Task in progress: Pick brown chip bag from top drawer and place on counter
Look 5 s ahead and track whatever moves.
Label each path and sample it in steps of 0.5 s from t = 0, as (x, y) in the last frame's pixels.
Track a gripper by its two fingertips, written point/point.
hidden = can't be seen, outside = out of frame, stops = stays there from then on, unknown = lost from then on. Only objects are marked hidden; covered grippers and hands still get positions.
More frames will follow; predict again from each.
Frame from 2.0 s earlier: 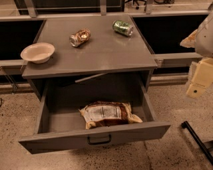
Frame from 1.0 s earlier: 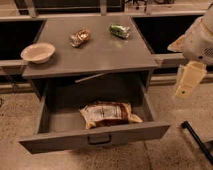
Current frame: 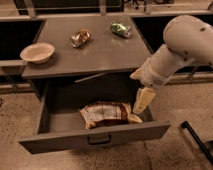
brown chip bag: (109, 115) (109, 115) (109, 115) (109, 115) (109, 115) (109, 116) (110, 115) (112, 109) (114, 113) (115, 115) (115, 115)
robot gripper: (131, 77)/(136, 112) (118, 94)/(121, 108) (111, 98)/(115, 112) (107, 100)/(111, 117) (106, 102)/(109, 116) (108, 107)/(108, 113) (110, 105)/(110, 110) (116, 92)/(118, 95) (124, 71)/(127, 73) (126, 53)/(128, 55) (124, 41)/(126, 43)

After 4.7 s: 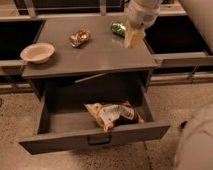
brown chip bag: (115, 115) (115, 115) (115, 115) (115, 115) (115, 115) (115, 115) (115, 115) (114, 114) (114, 114) (114, 104) (113, 78)
robot gripper: (125, 45)/(127, 47) (123, 39)/(125, 40) (112, 43)/(124, 63) (99, 59)/(123, 95) (100, 76)/(126, 110) (101, 85)/(127, 117) (99, 90)/(122, 118) (97, 99)/(116, 121) (101, 105)/(112, 120) (104, 97)/(110, 108) (104, 68)/(110, 79)

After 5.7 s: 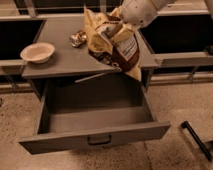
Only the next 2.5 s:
brown chip bag: (112, 42) (117, 38) (115, 28) (111, 30) (108, 47) (106, 48)
robot gripper: (105, 29)/(111, 41) (107, 25)/(112, 37) (103, 17)/(108, 28) (101, 13)/(106, 26) (99, 8)/(108, 32) (97, 2)/(113, 36)

